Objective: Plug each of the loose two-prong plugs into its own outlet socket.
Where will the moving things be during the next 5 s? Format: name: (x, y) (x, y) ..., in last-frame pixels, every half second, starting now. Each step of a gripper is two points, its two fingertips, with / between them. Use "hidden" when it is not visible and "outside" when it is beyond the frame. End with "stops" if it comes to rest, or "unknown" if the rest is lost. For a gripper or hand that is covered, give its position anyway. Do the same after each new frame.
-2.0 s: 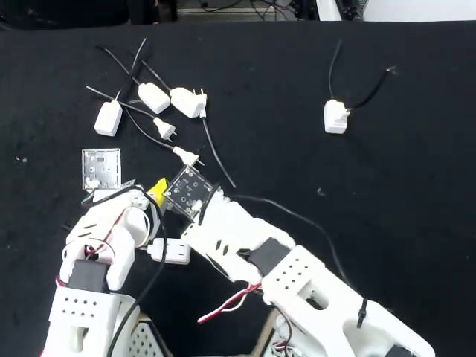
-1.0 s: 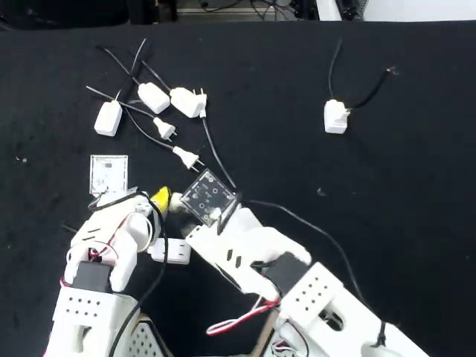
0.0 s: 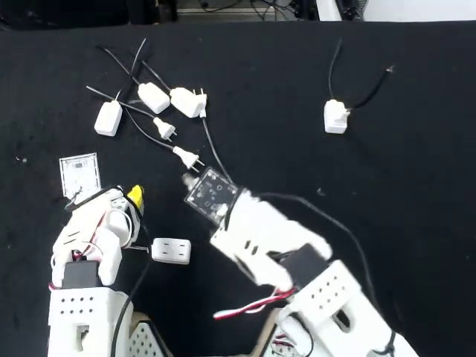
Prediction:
white two-prong plug with black cord: (193, 183) hidden hidden (240, 226) hidden hidden hidden hidden (165, 206) (167, 208) (170, 210)
left gripper: (139, 187)/(139, 198) (139, 187)/(139, 198) (139, 187)/(139, 198) (139, 187)/(139, 198) (139, 187)/(139, 198) (139, 187)/(139, 198) (137, 185)/(137, 197) (143, 186)/(144, 199) (151, 188)/(153, 201) (155, 188)/(156, 202) (157, 186)/(157, 202)
right gripper: (193, 193)/(202, 184) (217, 210)/(225, 201) (237, 225)/(244, 216) (240, 233)/(246, 223) (233, 234)/(240, 224) (230, 234)/(237, 225) (194, 220)/(201, 210) (178, 215)/(185, 205) (169, 214)/(177, 204) (168, 215)/(175, 205) (171, 217)/(178, 207)

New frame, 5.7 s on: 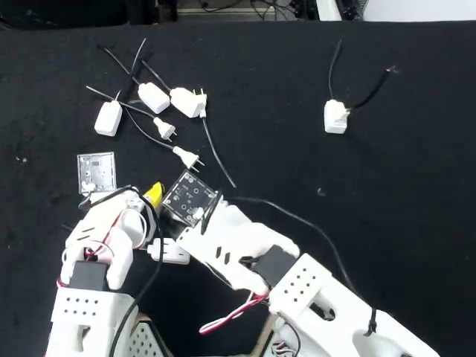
white outlet socket with black cord: (170, 251) (170, 251) (170, 251) (170, 251) (170, 251) (170, 251) (170, 251) (170, 251) (170, 251) (174, 250) (184, 250)
left gripper: (160, 183)/(157, 202) (160, 185)/(158, 202) (161, 186)/(158, 202) (161, 187)/(159, 203) (161, 190)/(159, 204) (161, 193)/(159, 206) (147, 192)/(145, 205) (129, 191)/(128, 204) (112, 189)/(111, 203) (144, 226)/(138, 235) (169, 241)/(160, 249)
right gripper: (175, 221)/(182, 210) (175, 221)/(183, 210) (176, 221)/(183, 210) (176, 221)/(183, 211) (176, 222)/(183, 211) (176, 222)/(183, 212) (184, 224)/(191, 214) (194, 226)/(201, 216) (204, 228)/(211, 218) (238, 219)/(245, 210) (286, 211)/(295, 203)

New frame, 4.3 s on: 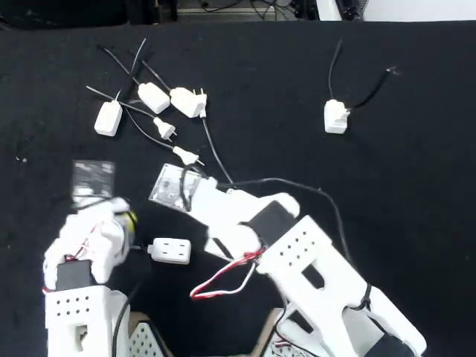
white outlet socket with black cord: (170, 251) (178, 249) (192, 252) (192, 252) (199, 246) (214, 233) (222, 225) stops
left gripper: (132, 216)/(127, 226) (161, 242)/(154, 248) (181, 239)/(170, 251) (163, 249)/(157, 252) (183, 251)/(176, 245) (197, 246)/(189, 236) (180, 231)/(171, 225) (135, 237)/(127, 233) (137, 241)/(129, 236) stops
right gripper: (210, 230)/(216, 220) (280, 202)/(289, 195) (297, 224)/(306, 216) (297, 224)/(306, 216) (297, 224)/(306, 216) (299, 221)/(307, 213) (295, 217)/(302, 208) (260, 226)/(262, 214) (238, 225)/(237, 212) (234, 222)/(234, 210) (240, 218)/(240, 206)

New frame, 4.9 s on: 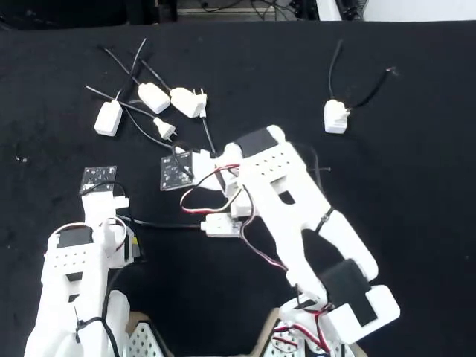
white outlet socket with black cord: (222, 225) (222, 225) (223, 225) (222, 226) (221, 227) (219, 228) (211, 228) (210, 228) (204, 234) stops
white two-prong plug with black cord: (238, 213) (237, 215) (237, 219) (234, 222) (231, 223) (229, 223) (221, 224) (217, 225) hidden hidden hidden
right gripper: (240, 218)/(240, 205) (240, 221)/(240, 208) (240, 224)/(239, 212) (237, 227)/(237, 214) (234, 228)/(233, 215) (232, 228)/(231, 216) (224, 230)/(223, 217) (220, 229)/(220, 217) (211, 235)/(212, 222) (206, 238)/(207, 226) (209, 236)/(210, 223)

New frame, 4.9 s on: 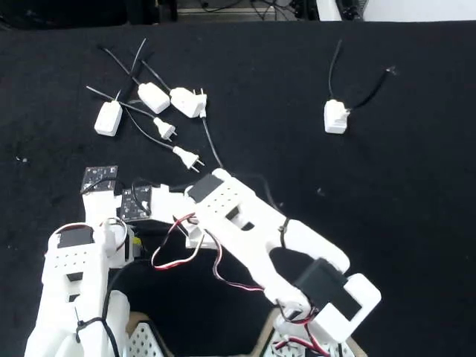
white outlet socket with black cord: (202, 237) (207, 228) (227, 197) (270, 164) (286, 140) (302, 117) (301, 117) (301, 123) stops
right gripper: (208, 237)/(209, 225) (213, 230)/(215, 217) (229, 200)/(236, 190) (271, 164)/(282, 158) (287, 139)/(298, 136) (303, 115)/(315, 114) (301, 116)/(313, 115) (298, 123)/(313, 122) (291, 113)/(312, 112) (285, 84)/(312, 82) (266, 86)/(293, 79)

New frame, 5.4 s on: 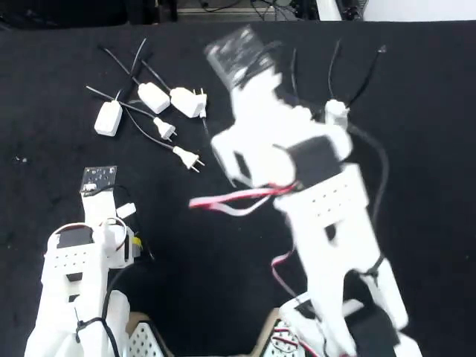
left gripper: (139, 242)/(129, 236) (139, 242)/(129, 236) (139, 226)/(130, 220) (154, 221)/(144, 216) (163, 223)/(152, 219) (176, 224)/(166, 219) (140, 221)/(133, 218) (68, 217)/(62, 216) (79, 191)/(71, 189) (90, 164)/(79, 162) (96, 148)/(85, 147)
right gripper: (231, 132)/(253, 118) (181, 203)/(197, 190) (174, 219)/(187, 205) (174, 219)/(187, 205) (175, 220)/(188, 205) (181, 225)/(193, 208) (176, 226)/(187, 211) (173, 223)/(184, 210) (183, 212)/(195, 199) (193, 201)/(206, 189) (199, 194)/(212, 182)

